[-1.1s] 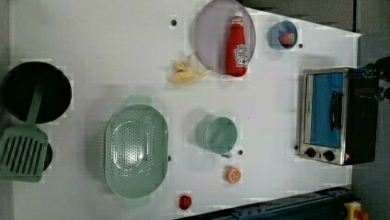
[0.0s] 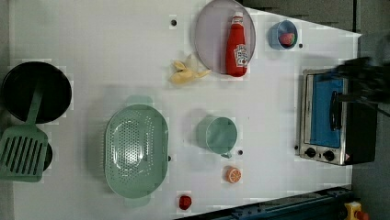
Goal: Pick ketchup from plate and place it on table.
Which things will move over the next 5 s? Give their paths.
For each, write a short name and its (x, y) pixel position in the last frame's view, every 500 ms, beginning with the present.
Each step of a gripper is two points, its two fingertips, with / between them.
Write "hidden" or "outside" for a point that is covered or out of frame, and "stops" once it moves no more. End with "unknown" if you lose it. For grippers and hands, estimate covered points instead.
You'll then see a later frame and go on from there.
red ketchup bottle: (236, 47) (236, 47) (236, 47) (237, 47) (239, 44) (252, 39) (304, 42) (352, 68) (315, 98) (284, 106) (272, 106)
robot gripper: (317, 78)/(337, 98) (259, 84)/(281, 93) (240, 66)/(256, 72) (226, 60)/(235, 61) (221, 61)/(230, 60) (234, 56)/(242, 56) (282, 60)/(291, 60) (326, 81)/(334, 81) (294, 109)/(302, 109) (265, 116)/(273, 116) (281, 104)/(290, 106)

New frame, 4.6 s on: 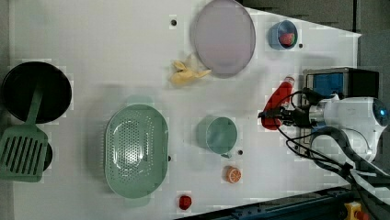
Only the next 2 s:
red ketchup bottle: (277, 105) (270, 106) (262, 108) stops
robot gripper: (258, 115)/(266, 115) (290, 99)/(300, 102) (322, 84)/(333, 89) (346, 84)/(356, 89) (364, 95)/(373, 99)

